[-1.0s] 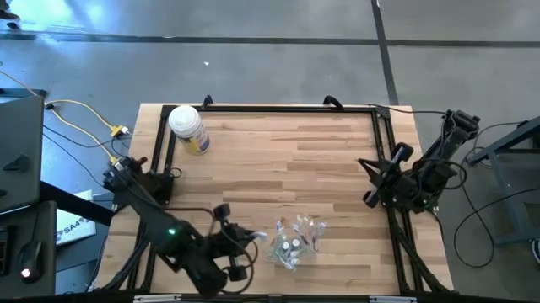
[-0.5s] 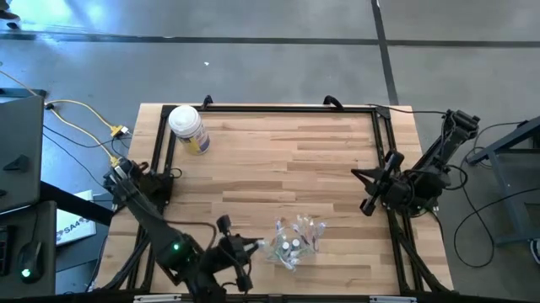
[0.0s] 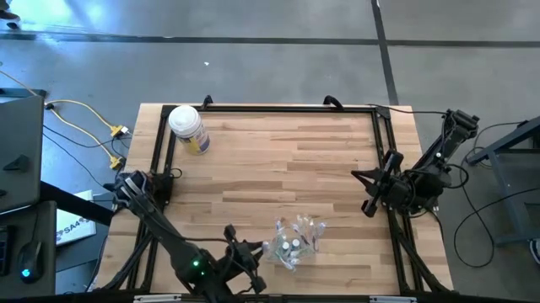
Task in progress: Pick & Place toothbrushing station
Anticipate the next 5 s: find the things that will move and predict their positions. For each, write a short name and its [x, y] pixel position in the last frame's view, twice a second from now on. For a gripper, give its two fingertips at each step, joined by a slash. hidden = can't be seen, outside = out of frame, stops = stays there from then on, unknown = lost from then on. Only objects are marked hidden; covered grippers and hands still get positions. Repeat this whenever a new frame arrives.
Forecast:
wrapped blue and white toothbrush: [262, 248] [262, 250] [268, 250] [272, 251] [272, 251] [273, 251] [272, 251] [268, 252] stops
robot's left gripper: [271, 241]/[272, 242] [269, 244]/[269, 245] [276, 248]/[276, 249] [277, 249]/[278, 250] [276, 251]/[277, 252] [278, 250]/[280, 252] [277, 252]/[279, 256] [275, 246]/[282, 259] [276, 244]/[284, 259] [281, 241]/[289, 257] [281, 231]/[290, 244]
robot's right gripper: [350, 173]/[350, 173] [350, 176]/[350, 175] [347, 179]/[347, 179] [345, 181]/[345, 181] [344, 185]/[344, 185] [344, 185]/[344, 184] [345, 182]/[345, 181] [345, 182]/[345, 182] [344, 182]/[344, 182] [344, 183]/[344, 182] [346, 175]/[346, 175]

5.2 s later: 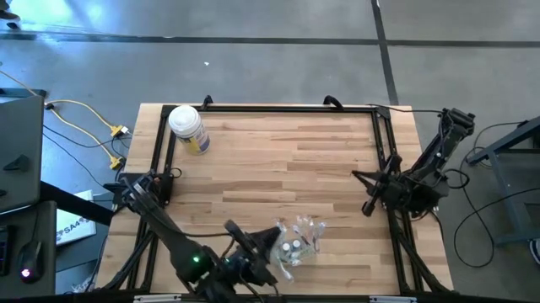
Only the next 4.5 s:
robot's left gripper: [279, 227]/[282, 231] [240, 192]/[240, 192] [209, 161]/[209, 161] [200, 159]/[200, 159] [208, 179]/[208, 179] [210, 198]/[210, 198] [210, 202]/[210, 202] stops
robot's right gripper: [350, 174]/[350, 174] [356, 167]/[356, 167] [378, 172]/[378, 172] [378, 196]/[378, 196] [362, 207]/[362, 207] [352, 207]/[352, 207] [350, 207]/[350, 207] [346, 204]/[346, 204] stops

